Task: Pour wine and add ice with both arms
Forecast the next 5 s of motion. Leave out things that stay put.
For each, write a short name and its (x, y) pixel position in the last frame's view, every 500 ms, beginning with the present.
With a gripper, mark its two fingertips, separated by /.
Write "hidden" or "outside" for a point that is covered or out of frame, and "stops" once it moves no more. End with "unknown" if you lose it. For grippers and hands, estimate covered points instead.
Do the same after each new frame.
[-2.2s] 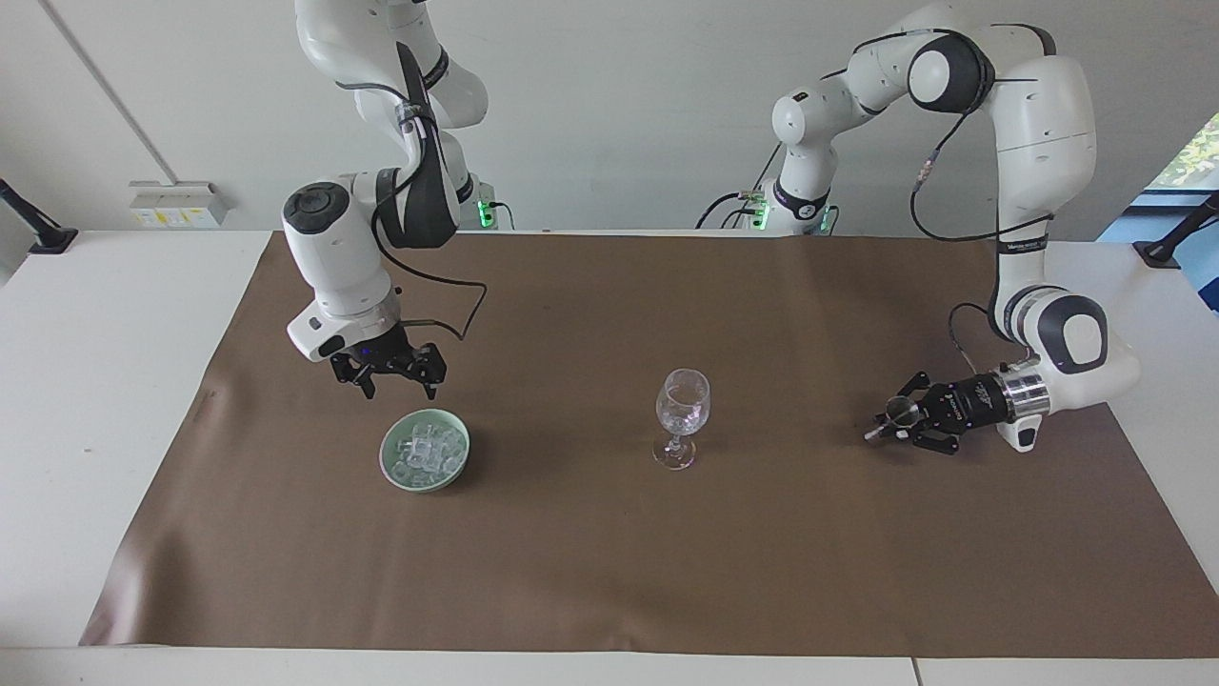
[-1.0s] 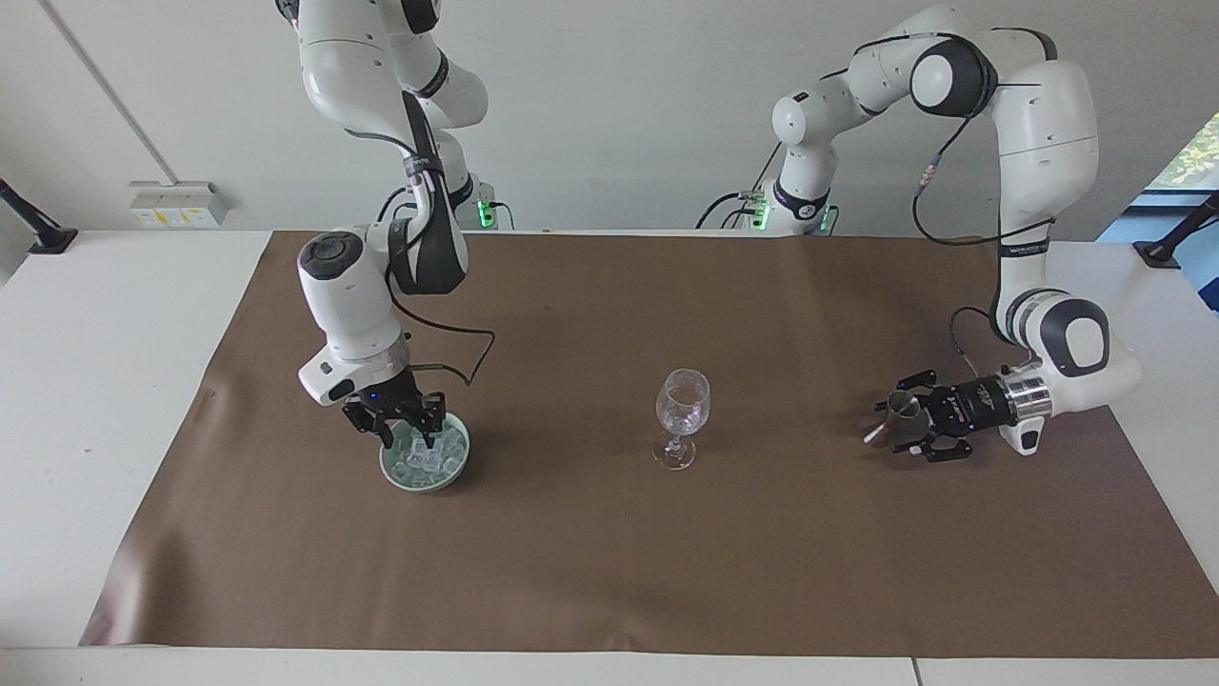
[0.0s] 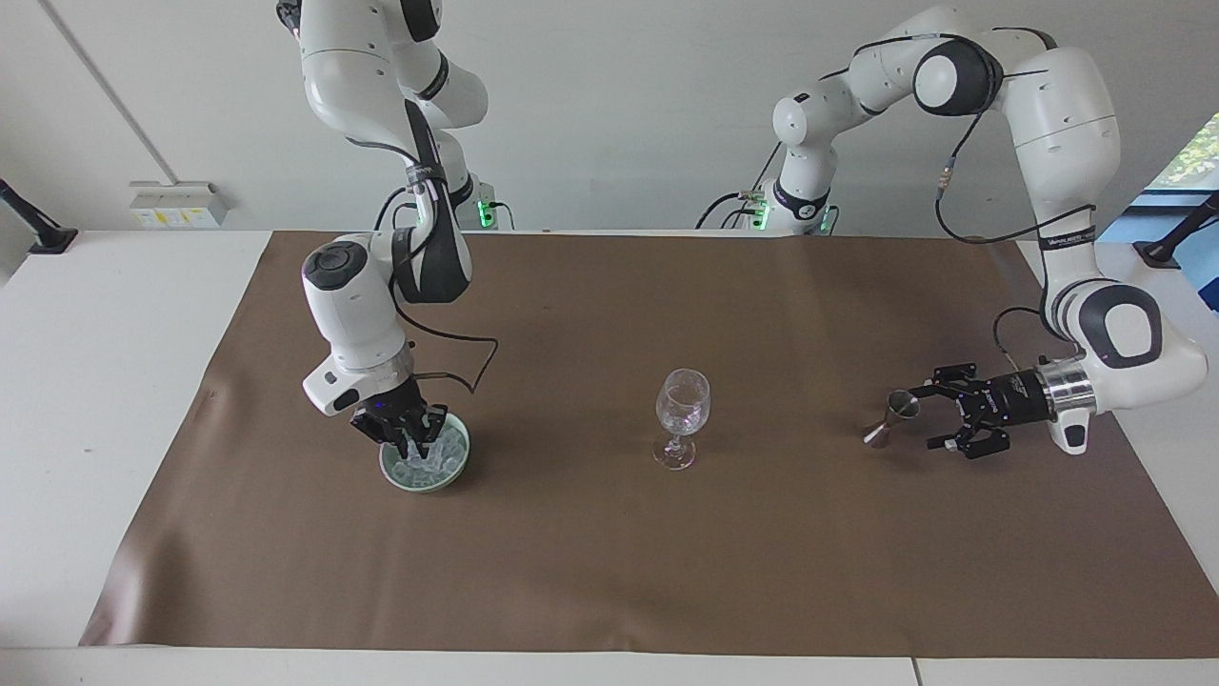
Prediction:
clear ice cube: (417, 454) (428, 446) (546, 406) (642, 371) (675, 355) (689, 357) (685, 371) (679, 377) stops
robot's left gripper: (930, 443)/(913, 398) (958, 432)/(950, 396) (967, 405)/(975, 383) (971, 375)/(1001, 360) (975, 351)/(1023, 341) (970, 322)/(1028, 316) (936, 286)/(1001, 284) (932, 273)/(996, 271) (944, 262)/(1009, 261) stops
robot's right gripper: (408, 455)/(424, 455) (420, 448)/(437, 447) (544, 405)/(563, 404) (652, 367)/(671, 365) (677, 355)/(696, 352) (685, 369)/(703, 367) (673, 379)/(691, 378) stops

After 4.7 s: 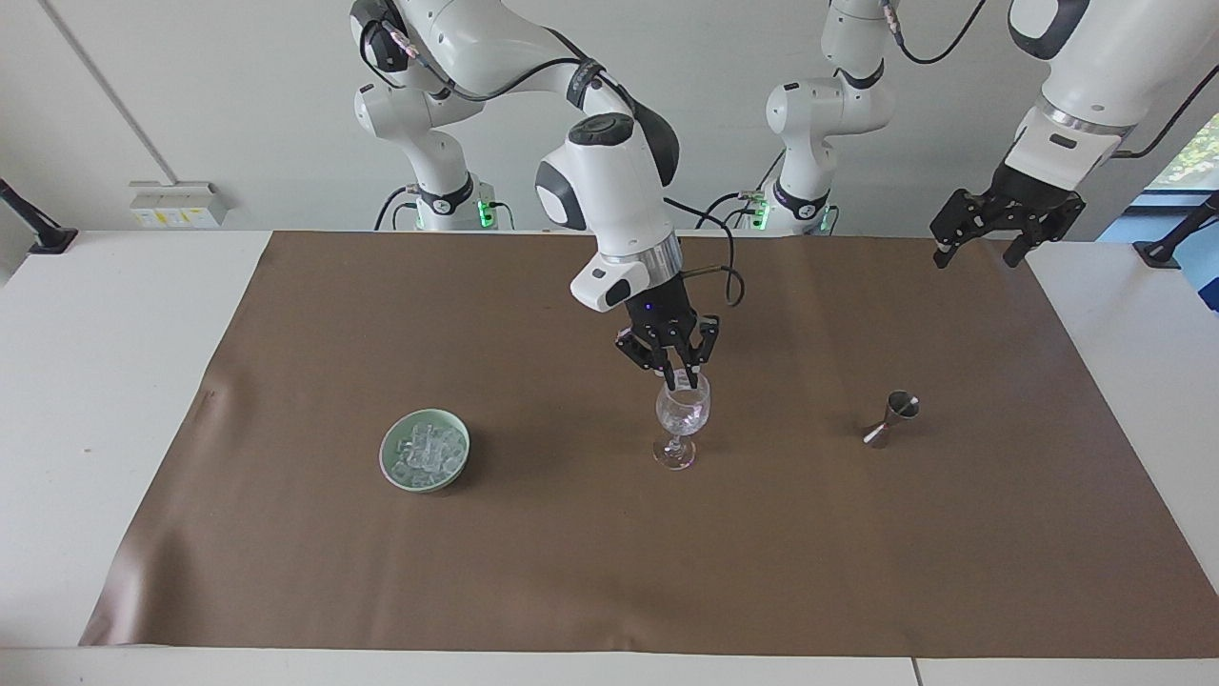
clear ice cube: (682, 381) (682, 381) (682, 381) (682, 381) (682, 389) (684, 415) stops
robot's right gripper: (675, 386)/(692, 384) (674, 386)/(692, 385) (674, 387)/(692, 385) (674, 387)/(692, 385) (671, 387)/(695, 384) (659, 388)/(688, 385) (521, 343)/(577, 347) (418, 325)/(483, 332) (334, 280)/(403, 284) (271, 266)/(342, 264) (248, 255)/(320, 254)

